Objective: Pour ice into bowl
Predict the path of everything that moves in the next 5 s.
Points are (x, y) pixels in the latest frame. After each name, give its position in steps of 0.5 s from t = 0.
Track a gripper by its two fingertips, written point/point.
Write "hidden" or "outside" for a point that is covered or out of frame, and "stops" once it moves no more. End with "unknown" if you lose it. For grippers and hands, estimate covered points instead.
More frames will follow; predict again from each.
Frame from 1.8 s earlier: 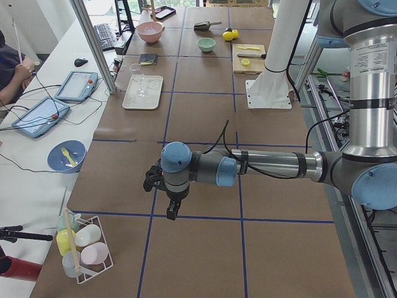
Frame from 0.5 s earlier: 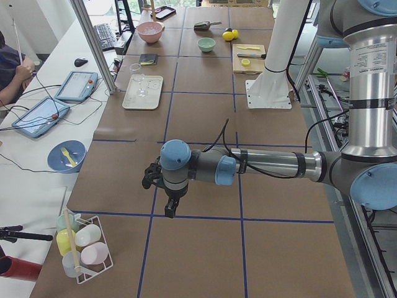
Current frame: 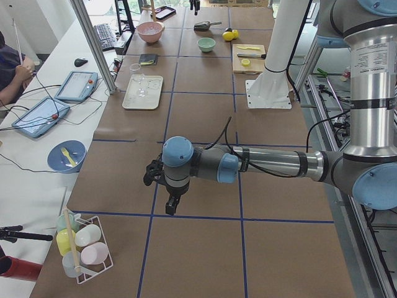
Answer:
green bowl: (207, 45) (207, 45) (207, 45) (207, 45) (208, 45) (209, 46) (200, 51) (193, 58) (193, 76) (193, 92) (195, 97)
robot's right gripper: (196, 16)/(192, 11) (197, 22)/(194, 18) (205, 29)/(203, 25) (207, 37)/(206, 34) (208, 42)/(208, 40) (207, 42)/(207, 41) (200, 44)/(200, 44) (193, 55)/(193, 55) (196, 71)/(196, 71) (195, 88)/(195, 88) (196, 92)/(197, 89)

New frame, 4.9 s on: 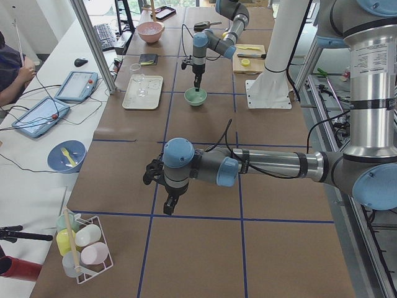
robot's left gripper: (171, 211)/(180, 190) (170, 210)/(180, 189) (165, 204)/(176, 185) (156, 193)/(169, 176) (140, 177)/(157, 163) (141, 161)/(156, 147) (155, 151)/(165, 136) (177, 154)/(184, 139) (186, 160)/(191, 144) (194, 164)/(199, 149) (198, 167)/(202, 152)
robot's right gripper: (196, 91)/(197, 90) (187, 83)/(190, 77) (176, 51)/(177, 45) (176, 22)/(173, 16) (189, 9)/(187, 4) (199, 9)/(197, 4) (201, 10)/(199, 4) (202, 10)/(201, 4) stops

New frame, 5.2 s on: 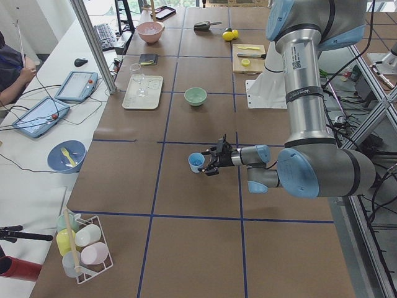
light blue cup: (197, 162) (197, 161) (197, 161) (197, 161) (197, 161) (196, 160) (196, 159) (189, 139) (182, 117) (177, 100) (182, 98)
robot's left gripper: (198, 169)/(201, 154) (196, 168)/(199, 154) (195, 171)/(198, 157) (195, 172)/(197, 158) (193, 172)/(196, 157) (192, 171)/(194, 158) (191, 167)/(194, 157) (180, 149)/(186, 143) (170, 118)/(177, 116) (169, 102)/(176, 104) (178, 96)/(184, 101)

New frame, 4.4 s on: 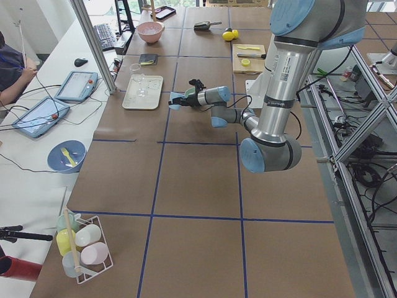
light blue cup: (176, 101) (181, 99) (186, 97) (189, 95) (188, 91) (187, 88) (186, 86) (184, 86) (183, 91) (183, 105) (183, 123)
robot's left gripper: (169, 104)/(176, 105) (177, 97)/(183, 101) (182, 94)/(186, 102) (184, 90)/(187, 100) (184, 87)/(186, 97) (184, 84)/(185, 95) (181, 78)/(182, 90) (176, 81)/(179, 90) (176, 92)/(182, 93) (175, 109)/(181, 104) (180, 133)/(184, 124)

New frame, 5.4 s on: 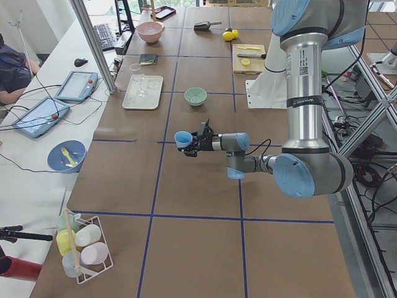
light blue cup: (183, 140) (183, 148) (184, 155) (184, 162) (185, 163) (186, 163) (187, 163) (187, 163) (188, 164) (189, 164) hidden
robot's left gripper: (178, 149)/(182, 139) (178, 162)/(181, 152) (178, 167)/(181, 157) (179, 171)/(182, 161) (182, 171)/(185, 161) (183, 172)/(186, 160) (181, 171)/(184, 156) (180, 161)/(183, 146) (171, 152)/(179, 140) (146, 155)/(159, 147) (137, 178)/(150, 164)

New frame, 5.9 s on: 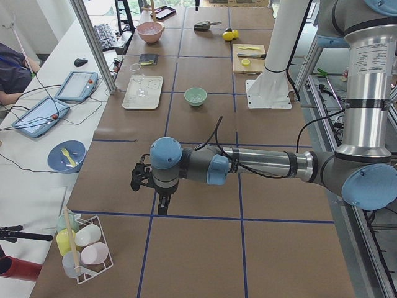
green bowl: (195, 97) (195, 97) (195, 97) (195, 97) (195, 97) (195, 97) (193, 92) (190, 84) (190, 70) (193, 54) (195, 39)
robot's right gripper: (198, 12)/(197, 7) (196, 23)/(194, 20) (193, 50)/(192, 46) (191, 76)/(192, 70) (193, 90)/(195, 82) (196, 94)/(197, 86) (192, 88)/(192, 88) (188, 81)/(189, 81) (189, 62)/(190, 62) (188, 43)/(188, 42) (194, 35)/(194, 34)

